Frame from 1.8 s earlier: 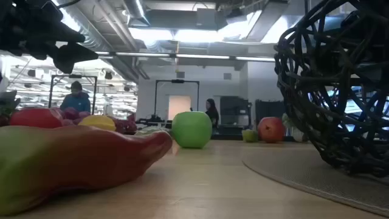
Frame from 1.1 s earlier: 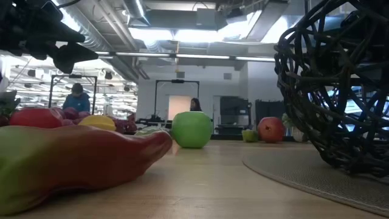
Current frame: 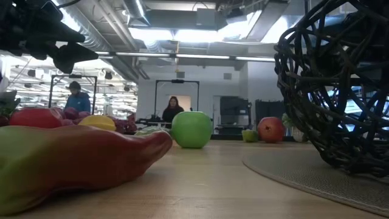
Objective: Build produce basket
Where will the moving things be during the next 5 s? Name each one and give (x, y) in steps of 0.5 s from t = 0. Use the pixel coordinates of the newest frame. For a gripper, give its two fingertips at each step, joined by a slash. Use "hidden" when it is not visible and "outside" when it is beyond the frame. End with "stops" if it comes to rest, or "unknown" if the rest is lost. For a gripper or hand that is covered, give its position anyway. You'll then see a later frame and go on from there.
robot's left gripper: (98, 53)/(85, 37) (98, 53)/(85, 37) (100, 50)/(87, 33) (100, 42)/(91, 31) (107, 33)/(102, 21) (108, 39)/(104, 27) stops
robot's right gripper: (313, 23)/(299, 49) (304, 20)/(299, 39) (277, 15)/(282, 32) outside/(255, 9) outside/(247, 17) (238, 12)/(240, 30) (212, 50)/(212, 64) (194, 86)/(194, 95) (190, 94)/(192, 100) (190, 101)/(192, 105) (190, 102)/(192, 105)

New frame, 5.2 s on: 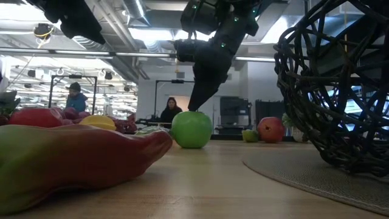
green apple: (192, 130) (190, 130) (190, 128) (191, 127) (199, 110) (196, 56) (233, 26) (292, 5) (348, 28) (368, 95) (373, 113)
robot's left gripper: (107, 39)/(103, 27) (108, 38)/(101, 28) (108, 38)/(101, 28) (108, 38)/(101, 28) (109, 37)/(102, 26) (114, 33)/(104, 19) (135, 29)/(126, 15) (144, 13)/outside (166, 12)/outside (169, 4)/outside (169, 4)/outside
robot's right gripper: (191, 102)/(192, 105) (190, 105)/(191, 108) (190, 108)/(191, 110) (191, 109)/(191, 109) (196, 89)/(196, 89) (193, 36)/(193, 36) (224, 5)/(224, 5) outside outside (385, 67)/(385, 67) (385, 81)/(384, 81)

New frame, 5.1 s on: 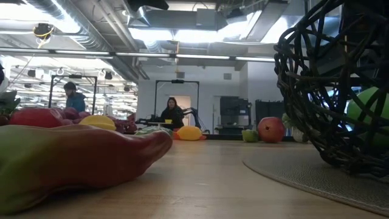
robot's left gripper: (169, 4)/outside (169, 4)/outside (168, 6)/outside (167, 3)/outside (167, 4)/outside (154, 25)/(158, 4) (129, 44)/(140, 24) (90, 46)/(106, 23) (69, 58)/(81, 38) (73, 66)/(87, 40) (105, 73)/(132, 23)
robot's right gripper: (388, 80)/(387, 82) outside/(388, 74) outside outside outside outside outside outside stops

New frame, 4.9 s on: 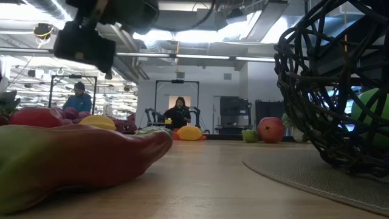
long red-green pepper: (70, 163) (70, 163) (70, 163) (84, 162) (89, 163) (94, 155) (92, 150) (102, 68) (145, 1) hidden (222, 1)
robot's left gripper: (113, 61)/(138, 12) (84, 103)/(114, 48) (114, 137)/(147, 83) (131, 171)/(170, 126) (131, 176)/(160, 150) (135, 174)/(154, 158) (134, 158)/(149, 143) (150, 69)/(159, 47) (172, 3)/outside outside outside

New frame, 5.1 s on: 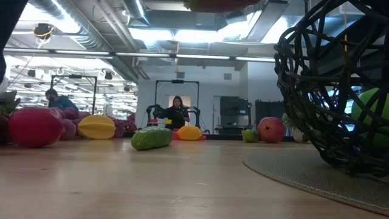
long red-green pepper: (222, 1) (222, 1) (223, 2) (224, 2) (224, 2) (224, 2) (229, 4) (250, 7) hidden hidden (316, 0)
robot's left gripper: outside outside outside outside outside (237, 2)/outside outside outside outside stops

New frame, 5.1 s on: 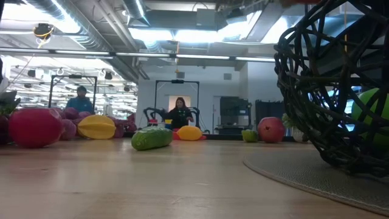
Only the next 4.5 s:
green apple: (377, 116) (369, 114) (347, 115) (336, 118) stops
long red-green pepper: (316, 0) (327, 41) (328, 69) (331, 83) (339, 106) (343, 119) (345, 129) (359, 124) (362, 130) (362, 137)
dark wicker basket: (356, 88) (350, 89) (344, 90) (338, 89) (336, 89) (333, 89) (329, 88) (332, 89) stops
round woven placemat: (346, 173) (346, 173) (342, 174) (332, 175) (326, 176) (324, 176) stops
robot's right gripper: outside (372, 20)/(370, 32) (366, 50)/(365, 61) (379, 62)/(376, 79) outside outside outside outside outside outside

